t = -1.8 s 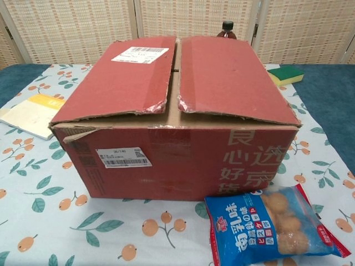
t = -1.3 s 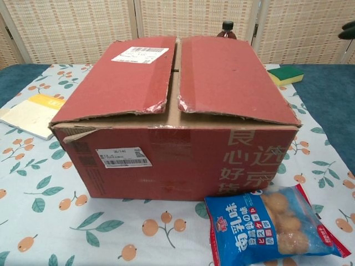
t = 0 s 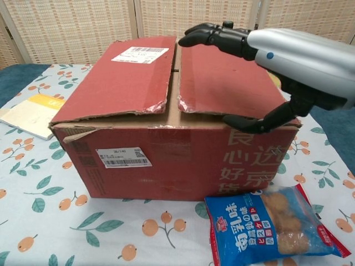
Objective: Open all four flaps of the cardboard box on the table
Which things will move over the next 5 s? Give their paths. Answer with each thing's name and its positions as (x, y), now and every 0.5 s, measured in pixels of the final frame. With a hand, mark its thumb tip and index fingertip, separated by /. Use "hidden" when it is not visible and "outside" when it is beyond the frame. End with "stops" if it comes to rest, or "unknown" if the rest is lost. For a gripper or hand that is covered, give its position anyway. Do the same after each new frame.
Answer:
red cardboard box: (175, 119) (175, 119) (175, 119) (175, 118) (179, 114) (186, 113) (182, 117) (177, 120) stops
left robot hand: outside outside outside outside outside outside outside (0, 108)/(22, 42) (37, 97)/(73, 30) (112, 98)/(158, 27) (164, 118)/(214, 42)
right robot hand: (224, 119)/(179, 43) (203, 119)/(162, 46) (187, 107)/(151, 35) (178, 87)/(145, 12) (239, 47)/(210, 0) outside outside outside outside outside outside

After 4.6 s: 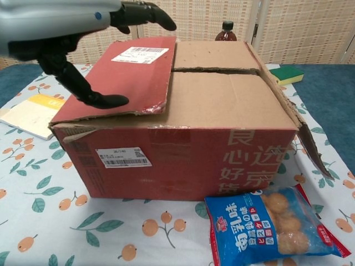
red cardboard box: (177, 120) (177, 120) (177, 120) (177, 120) (177, 117) (167, 112) (159, 109) (161, 112) (169, 117) stops
left robot hand: (128, 100)/(175, 28) (173, 123)/(224, 45) (175, 120)/(221, 48) (170, 108)/(209, 38) (149, 80)/(183, 1) (99, 45)/(129, 0) (43, 21)/(68, 0) (5, 16)/(25, 0) outside outside outside
right robot hand: outside outside outside outside outside outside outside outside outside (247, 56)/(226, 0) (228, 70)/(212, 22)

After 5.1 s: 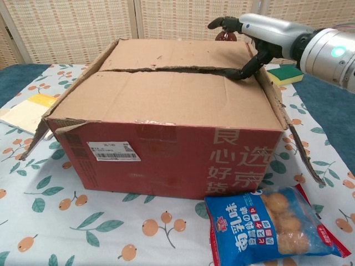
red cardboard box: (169, 117) (169, 113) (170, 108) (170, 108) (170, 110) (170, 110) (170, 110) (170, 110) (169, 106) (168, 99) (170, 111)
right robot hand: (223, 73)/(209, 27) (221, 41)/(208, 8) (236, 15)/(223, 0) (248, 7)/(237, 0) (246, 13)/(238, 0) (239, 29)/(232, 8) (229, 45)/(218, 23) (226, 46)/(209, 25) (235, 17)/(214, 9) outside (332, 68)/(271, 12)

